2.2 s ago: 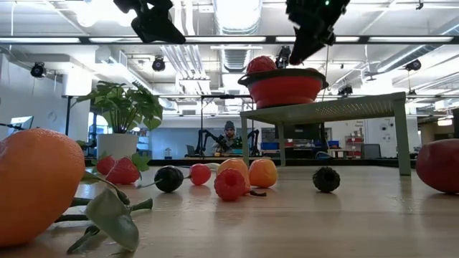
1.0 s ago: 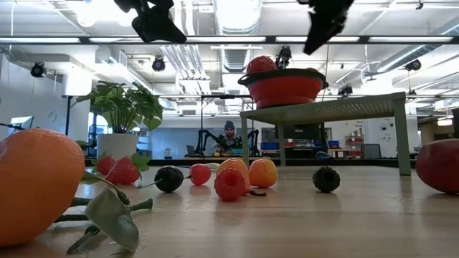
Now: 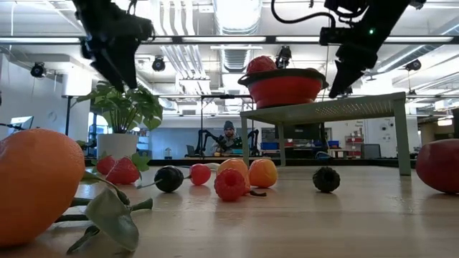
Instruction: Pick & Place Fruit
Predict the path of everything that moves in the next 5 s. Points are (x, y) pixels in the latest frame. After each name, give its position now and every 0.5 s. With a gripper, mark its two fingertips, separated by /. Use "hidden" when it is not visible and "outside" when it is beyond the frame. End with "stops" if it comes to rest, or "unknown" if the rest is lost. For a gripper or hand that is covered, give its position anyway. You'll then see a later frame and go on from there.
small red strawberry: (106, 166) (106, 166) (106, 166) (106, 166) (106, 166) (106, 166) hidden hidden (207, 92) (249, 26) (279, 6)
robot's left gripper: (123, 90)/(135, 87) (101, 120)/(120, 121) (102, 141)/(120, 142) (97, 160)/(112, 167) (104, 166)/(118, 173) (102, 169)/(111, 173) (107, 170)/(112, 172) (148, 166)/(153, 163) (218, 100)/(219, 81) (249, 30)/(244, 7) (284, 17)/outside
robot's right gripper: (330, 97)/(330, 96) (327, 96)/(328, 95) (325, 96)/(326, 94) (325, 95)/(326, 95) (325, 95)/(326, 95) (326, 95)/(326, 95) (325, 96)/(326, 95) (311, 80)/(307, 84) (316, 7)/(305, 12) outside outside

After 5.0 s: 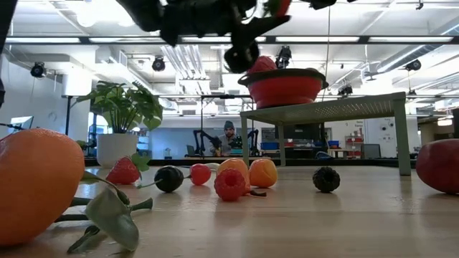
small red strawberry: (279, 6) (288, 4) (296, 3) (304, 1) (305, 5) (302, 23) (295, 46) (292, 63) hidden hidden hidden
robot's left gripper: (284, 17)/outside outside (308, 4)/outside (308, 6)/outside (307, 13)/outside (274, 30)/outside (260, 41)/(263, 3) (235, 33)/outside (216, 36)/(217, 4) (216, 37)/(217, 6) (203, 52)/(200, 25)
robot's right gripper: outside outside/(291, 2) outside outside/(295, 0) (305, 0)/(296, 5) (299, 29)/(297, 30) (294, 49)/(295, 50) (287, 69)/(289, 69) (306, 70)/(307, 71) (307, 68)/(307, 69) (316, 52)/(313, 55)

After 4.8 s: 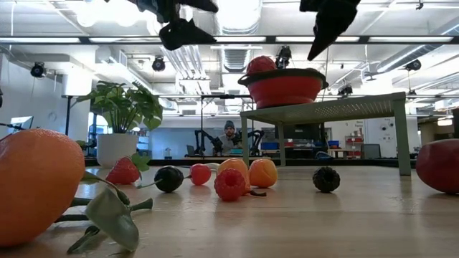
large leafy red strawberry: (125, 171) (125, 171) (125, 171) (125, 171) (125, 171) (125, 171) (131, 170) (158, 142) (191, 165) (198, 172) (198, 172)
red cherry: (200, 174) (200, 174) (200, 174) (200, 174) (200, 174) (200, 174) (200, 174) (200, 174) (238, 171) (246, 170) (246, 170)
robot's left gripper: (214, 40)/(216, 10) (170, 66)/(165, 45) (137, 98)/(130, 89) (130, 151)/(125, 160) (133, 174)/(129, 182) (131, 177)/(126, 182) (144, 162)/(143, 162) (166, 109)/(166, 104) (173, 67)/(172, 63) (175, 94)/(174, 83) (190, 119)/(193, 106)
robot's right gripper: (310, 58)/(309, 60) (329, 41)/(324, 46) (336, 52)/(331, 54) (338, 69)/(334, 70) (336, 68)/(331, 69) (335, 68)/(331, 68) (317, 53)/(313, 55) (311, 4)/(295, 15) (313, 13)/(296, 25) (312, 16)/(295, 28) (316, 28)/(301, 38)

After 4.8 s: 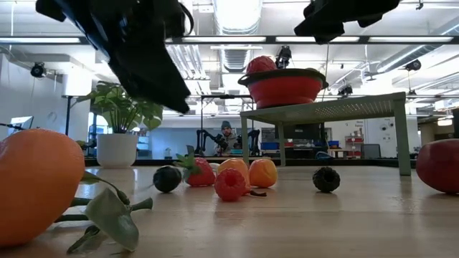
large leafy red strawberry: (198, 172) (198, 172) (198, 172) (198, 172) (218, 132) (239, 93) (256, 57) (268, 28) (273, 17) (274, 16) (277, 27)
robot's left gripper: (186, 108)/(187, 93) (198, 135)/(203, 125) (195, 164)/(203, 158) (193, 176)/(200, 175) (195, 170)/(200, 169) (229, 104)/(234, 91) (261, 59)/(262, 36) (274, 29)/(275, 5) (275, 28)/(275, 5) (276, 30)/(276, 2) (269, 54)/(270, 8)
robot's right gripper: (314, 21)/(298, 32) (316, 54)/(303, 59) (321, 63)/(309, 67) (318, 65)/(307, 68) (316, 65)/(307, 68) (304, 51)/(287, 53) (285, 38)/(273, 36) (277, 23)/(265, 21) (273, 19)/(267, 18) (273, 22)/(268, 20) (274, 27)/(273, 25)

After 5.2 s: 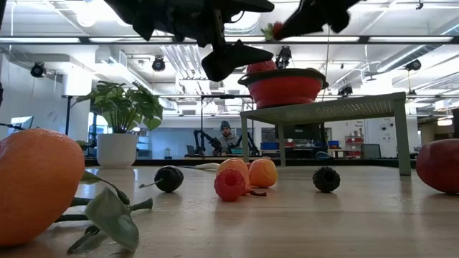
large leafy red strawberry: (278, 31) (283, 50) (287, 54) (290, 67) hidden hidden hidden hidden hidden hidden hidden
robot's left gripper: (268, 55)/(269, 9) (264, 57)/(265, 10) (264, 57)/(264, 10) (263, 57)/(263, 10) (262, 60)/(260, 15) (253, 84)/(255, 56) (236, 106)/(232, 93) (241, 124)/(229, 121) (247, 152)/(238, 154) (229, 172)/(220, 178) (226, 175)/(223, 177)
robot's right gripper: (276, 36)/(277, 34) (281, 53)/(282, 54) (284, 57)/(286, 58) (287, 77)/(289, 77) (286, 70)/(289, 70) (310, 55)/(308, 58) (326, 58)/(325, 62) (328, 68)/(326, 69) (336, 88)/(335, 89) (337, 98)/(336, 98) (337, 99)/(336, 99)

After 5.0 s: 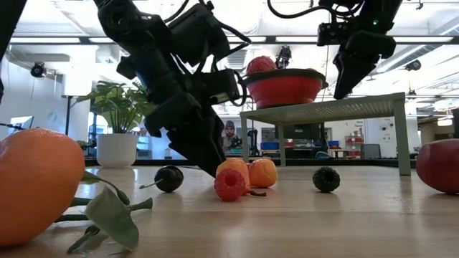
red cherry: (247, 170) (247, 170) (261, 109) (263, 50) (251, 41) (248, 39) hidden hidden hidden hidden hidden
robot's left gripper: (226, 175)/(223, 177) (223, 176)/(223, 176) (236, 112)/(236, 112) (250, 43)/(250, 43) (237, 40)/(237, 40) (237, 47)/(237, 47) (247, 73)/(247, 73) (254, 70)/(254, 71) (259, 71)/(258, 73) (261, 67)/(256, 76) (250, 55)/(246, 64)
robot's right gripper: (337, 99)/(336, 99) (337, 99)/(336, 100) (347, 89)/(347, 89) (345, 63)/(345, 64) (331, 35)/(331, 35) (328, 29)/(328, 29) stops

